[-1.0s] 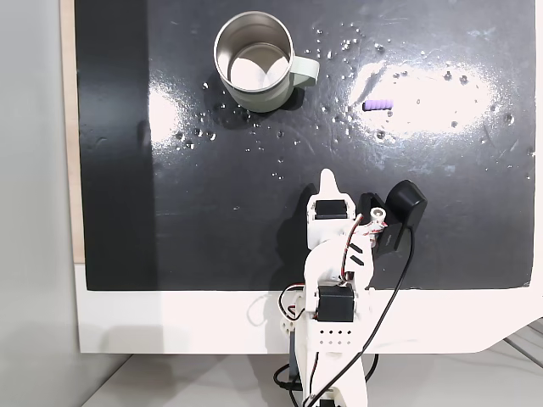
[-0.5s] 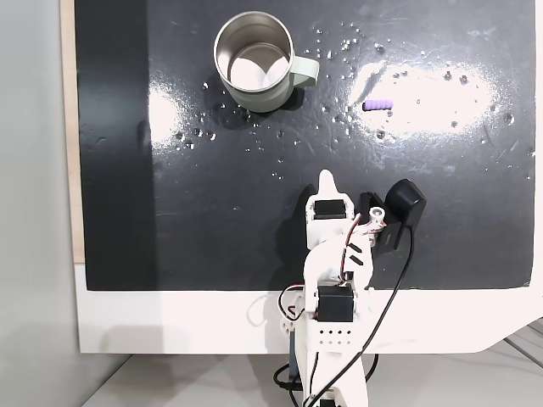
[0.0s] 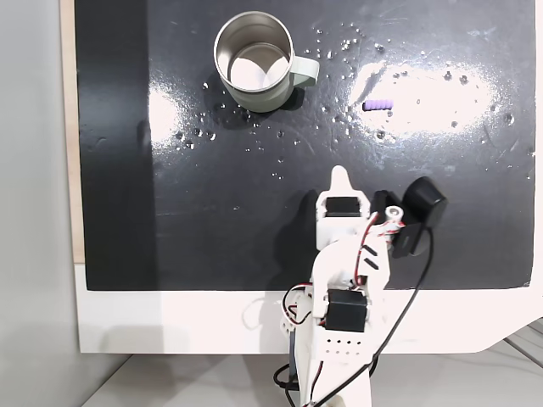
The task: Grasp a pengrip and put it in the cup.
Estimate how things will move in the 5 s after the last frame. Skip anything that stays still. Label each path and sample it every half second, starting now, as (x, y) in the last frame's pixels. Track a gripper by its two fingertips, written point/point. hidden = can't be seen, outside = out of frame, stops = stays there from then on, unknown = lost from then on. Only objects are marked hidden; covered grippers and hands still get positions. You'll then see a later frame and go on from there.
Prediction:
purple pen grip: (378, 105) (378, 105) (378, 105) (378, 105) (378, 105) (378, 105) (378, 106) (378, 112) hidden (330, 59) hidden
gripper: (342, 174)/(342, 174) (384, 139)/(384, 139) (391, 123)/(391, 122) (387, 121)/(396, 96) (385, 117)/(395, 94) (380, 116)/(389, 94) (378, 120)/(385, 104) (378, 121)/(378, 120) (369, 92)/(370, 91) (321, 63)/(321, 62) (283, 48)/(283, 47)

